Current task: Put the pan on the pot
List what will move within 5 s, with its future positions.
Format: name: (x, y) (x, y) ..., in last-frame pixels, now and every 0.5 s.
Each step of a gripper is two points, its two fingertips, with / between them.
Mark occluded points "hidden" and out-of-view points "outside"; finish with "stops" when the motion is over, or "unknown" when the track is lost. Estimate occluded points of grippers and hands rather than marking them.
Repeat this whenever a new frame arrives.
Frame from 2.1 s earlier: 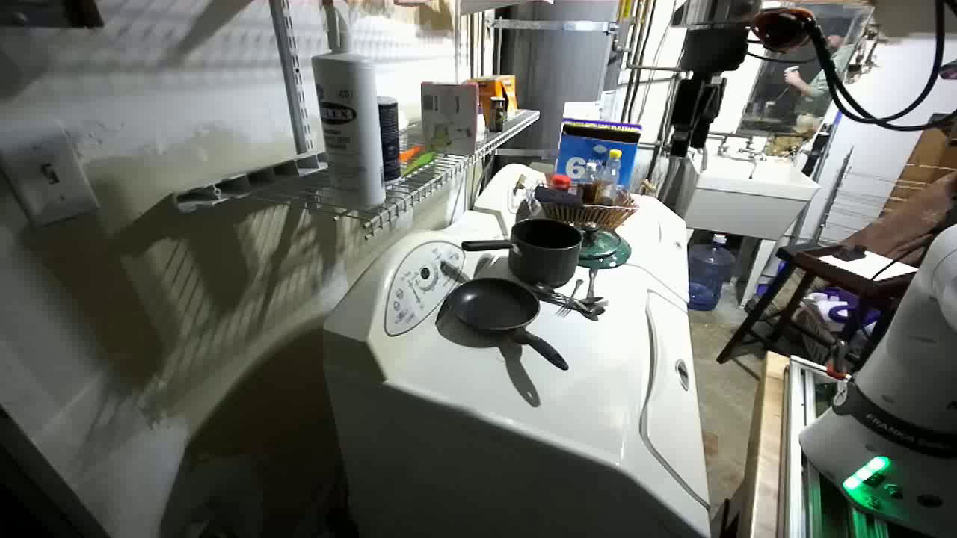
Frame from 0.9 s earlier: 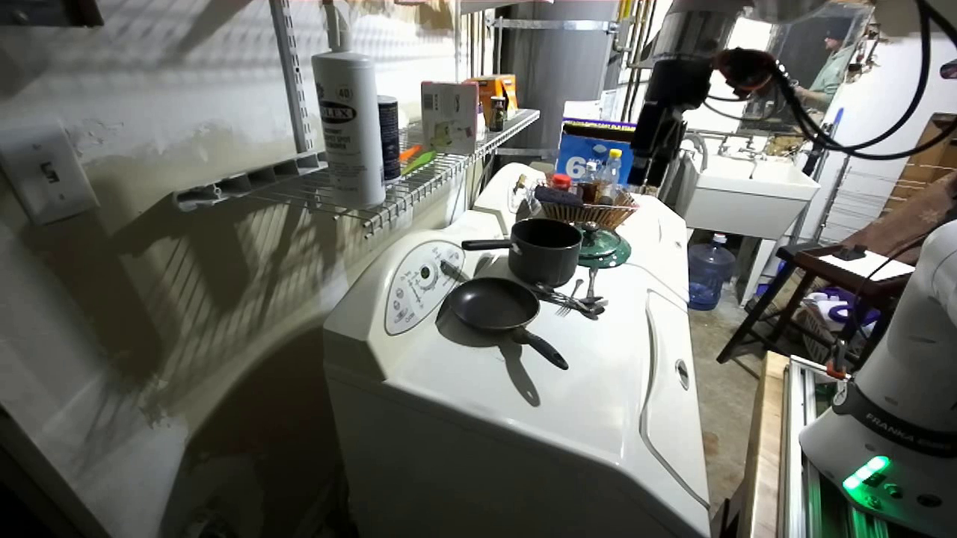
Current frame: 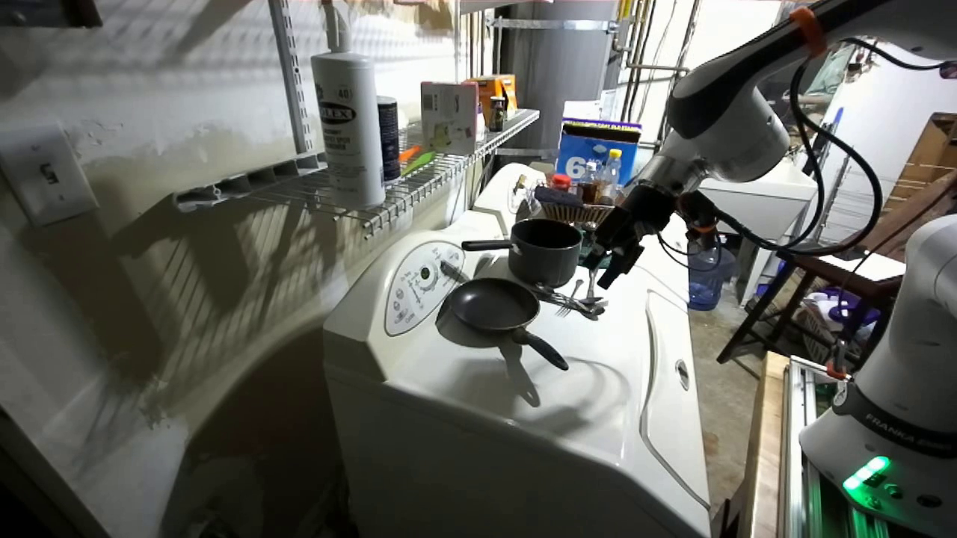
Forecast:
gripper: (602, 287)/(589, 269) (602, 286)/(589, 269) (594, 307)/(578, 279) (578, 329)/(560, 301) (555, 353)/(534, 324) (537, 356)/(519, 329) (522, 358)/(515, 348) (518, 355)/(516, 352) (520, 358)/(516, 352) (530, 362)/(515, 341) (539, 363)/(526, 345)

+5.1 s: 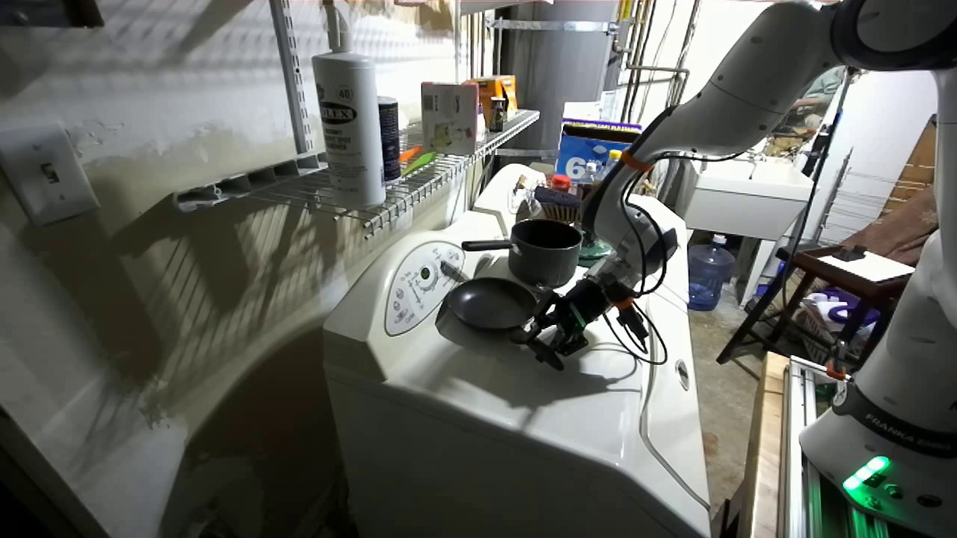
black frying pan: (496, 311) (496, 311) (496, 311) (496, 310) (496, 309) (493, 309) (489, 307) (487, 313) (487, 325) stops
gripper: (541, 361)/(528, 343) (541, 352)/(531, 339) (542, 353)/(532, 339) (540, 351)/(531, 337) (536, 349)/(531, 341) (537, 347)/(532, 340) (540, 333)/(535, 326) (545, 326)/(541, 319) (548, 341)/(544, 333) (549, 355)/(546, 347) (547, 356)/(543, 347)

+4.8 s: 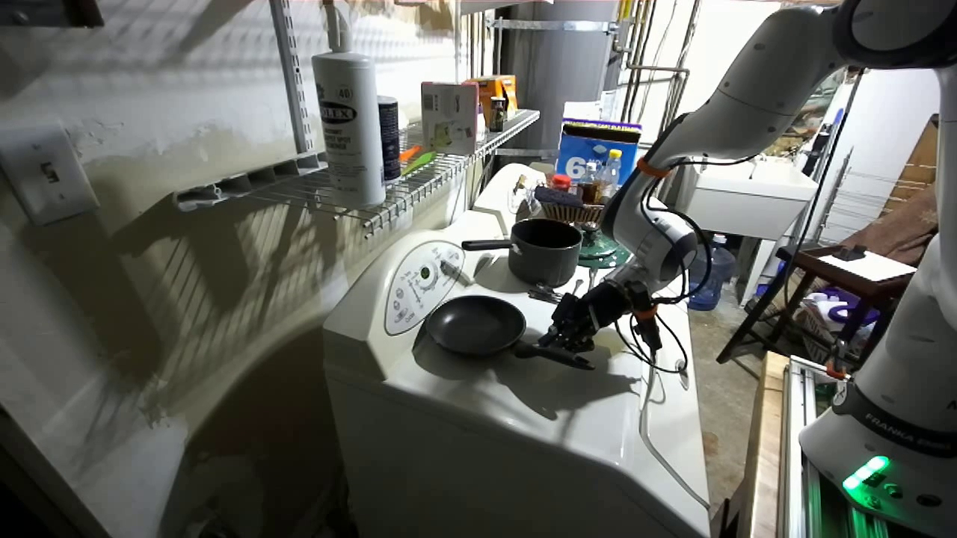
black frying pan: (487, 330) (486, 330) (486, 330) (486, 330) (486, 330) (485, 329) (487, 309) (490, 290) (513, 254) (538, 223) (560, 208)
gripper: (548, 356)/(544, 347) (546, 359)/(541, 347) (544, 363)/(538, 348) (542, 367)/(536, 354) (539, 372)/(532, 358) (535, 368)/(531, 358) (534, 354)/(530, 346) (539, 329)/(536, 320) (558, 290)/(556, 280) (576, 253)/(574, 242) (593, 231)/(592, 220)

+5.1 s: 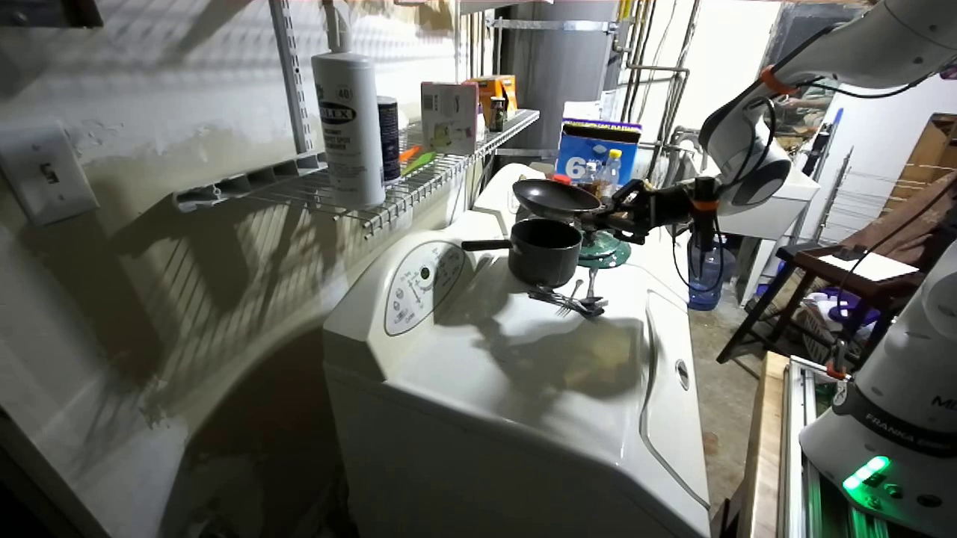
black frying pan: (565, 205) (563, 212) (561, 220) (559, 227) stops
gripper: (597, 231)/(596, 220) (604, 244)/(601, 234) (597, 244)/(595, 234) (586, 248)/(583, 238) (583, 254)/(580, 245) (581, 254)/(579, 244) (582, 257)/(577, 238) (591, 267)/(580, 231) (603, 268)/(586, 236) (627, 253)/(605, 231) (651, 227)/(626, 217)

